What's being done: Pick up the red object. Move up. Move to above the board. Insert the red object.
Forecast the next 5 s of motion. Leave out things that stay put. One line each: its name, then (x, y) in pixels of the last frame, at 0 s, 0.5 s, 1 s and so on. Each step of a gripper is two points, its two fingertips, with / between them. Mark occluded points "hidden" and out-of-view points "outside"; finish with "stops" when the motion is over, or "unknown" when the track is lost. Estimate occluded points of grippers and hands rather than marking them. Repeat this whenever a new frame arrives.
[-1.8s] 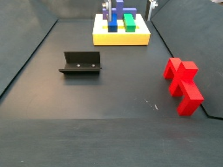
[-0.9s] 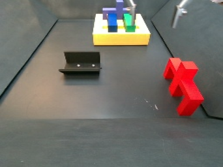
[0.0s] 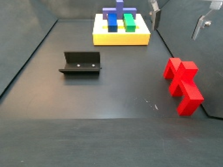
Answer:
gripper: (155, 28)/(192, 36) (159, 31)/(189, 43) (166, 41)/(185, 57) (179, 51)/(191, 69) (180, 56)/(191, 75) (180, 60)/(190, 79) (179, 63)/(191, 82) (179, 63)/(191, 82) (182, 67)/(187, 75) (180, 67)/(185, 76) (180, 67)/(185, 76)

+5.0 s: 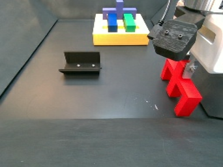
red three-legged block: (180, 85) (180, 81) (195, 56) (196, 24) (197, 5) hidden hidden hidden hidden hidden (118, 0)
gripper: (180, 67)/(185, 76) (179, 63)/(185, 71) (194, 34)/(202, 41) outside outside outside outside outside outside outside outside

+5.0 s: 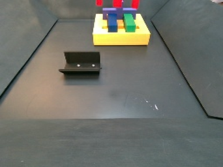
red three-legged block: (118, 0) (120, 3) (121, 6) (122, 9) (123, 11) (122, 13) (121, 14) stops
gripper: outside outside outside outside/(128, 0) (118, 3)/(127, 3) (118, 5)/(127, 6) (118, 7)/(127, 7) stops

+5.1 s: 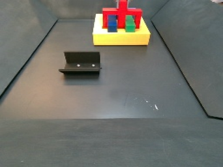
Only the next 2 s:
red three-legged block: (122, 15) (122, 14) (122, 16) (121, 19) (121, 22)
gripper: (117, 7)/(126, 7) (117, 6)/(126, 5) (117, 8)/(126, 8) (115, 10)/(124, 10) (116, 15)/(124, 15)

